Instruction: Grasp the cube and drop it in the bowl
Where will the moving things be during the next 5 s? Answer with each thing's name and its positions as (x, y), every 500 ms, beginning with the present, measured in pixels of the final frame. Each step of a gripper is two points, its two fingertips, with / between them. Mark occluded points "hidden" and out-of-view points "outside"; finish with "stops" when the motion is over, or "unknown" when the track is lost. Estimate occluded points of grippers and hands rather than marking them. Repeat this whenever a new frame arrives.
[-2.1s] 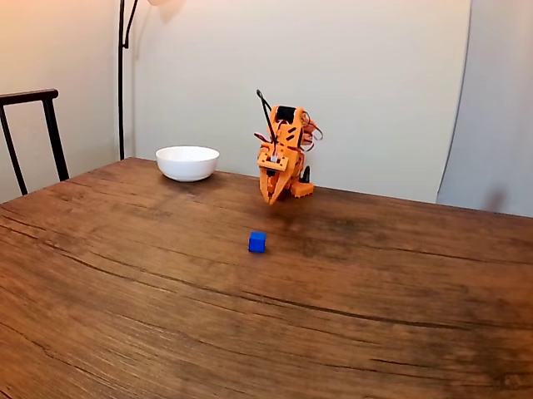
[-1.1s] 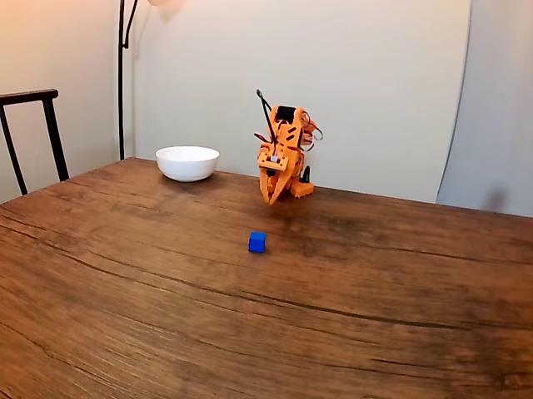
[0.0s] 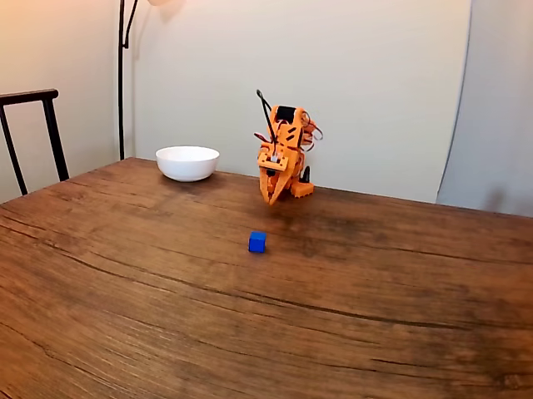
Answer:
gripper: (267, 198)/(267, 198) (267, 198)/(267, 198) (267, 198)/(267, 198) (264, 193)/(264, 193) (271, 190)/(271, 190) (268, 145)/(268, 145) (257, 117)/(257, 117) (248, 124)/(248, 124) (248, 155)/(248, 155) (257, 190)/(231, 186) (268, 211)/(221, 204)

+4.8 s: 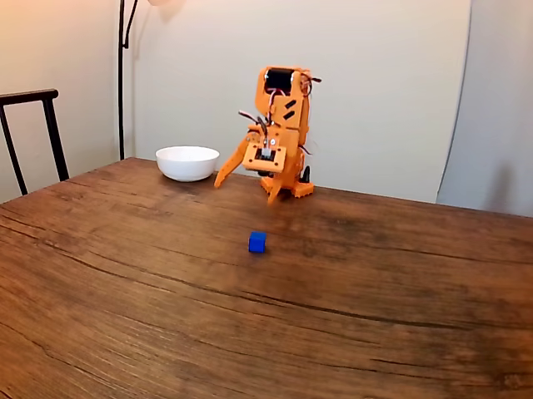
blue cube: (257, 242) (257, 242) (257, 242) (257, 242) (259, 242) (263, 243) (255, 227) (239, 201) (209, 150) (177, 109) (182, 110)
gripper: (267, 201)/(221, 195) (275, 228)/(227, 221) (274, 242)/(226, 234) (274, 252)/(227, 243) (273, 257)/(240, 251) (272, 257)/(250, 253) (273, 255)/(261, 253) (247, 221)/(235, 219) (218, 149)/(208, 149) (157, 91)/(155, 93) (166, 107)/(169, 108)

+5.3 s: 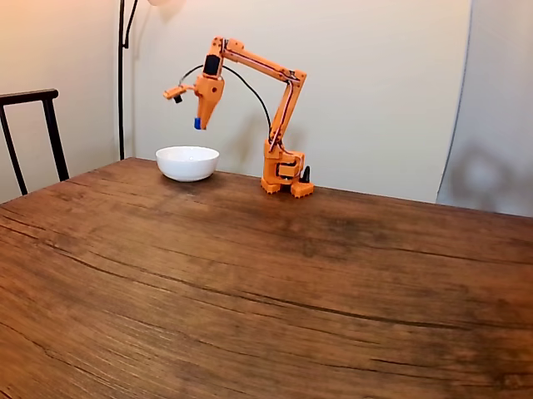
blue cube: (199, 123) (200, 140) (201, 155) hidden hidden hidden hidden hidden hidden hidden hidden
gripper: (183, 124)/(188, 125) (183, 138)/(190, 139) (184, 145)/(196, 148) (183, 147)/(197, 149) (188, 141)/(189, 141) (215, 152)/(214, 152) (241, 123)/(241, 123) (268, 148)/(268, 148) (274, 169)/(274, 169) (274, 196)/(274, 196) (274, 199)/(273, 199)

